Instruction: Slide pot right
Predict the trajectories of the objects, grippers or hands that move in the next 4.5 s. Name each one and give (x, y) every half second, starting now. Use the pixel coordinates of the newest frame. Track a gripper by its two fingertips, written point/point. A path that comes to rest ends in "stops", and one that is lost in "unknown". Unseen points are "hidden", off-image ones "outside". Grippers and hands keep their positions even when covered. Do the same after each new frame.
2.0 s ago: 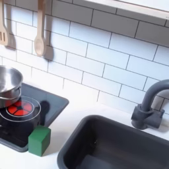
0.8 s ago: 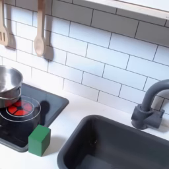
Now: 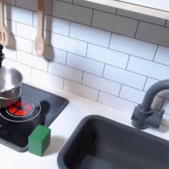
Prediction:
stainless steel pot: (1, 87) (1, 87) (1, 87) (1, 87) (1, 87) (2, 88) (7, 92) (14, 95) (22, 97) (32, 101)
gripper: outside outside/(0, 73) outside/(4, 76) outside/(6, 81) outside/(6, 87) outside/(11, 94) (3, 93)/(21, 100) (12, 93)/(30, 100) (23, 95)/(41, 103) (35, 100)/(52, 108)

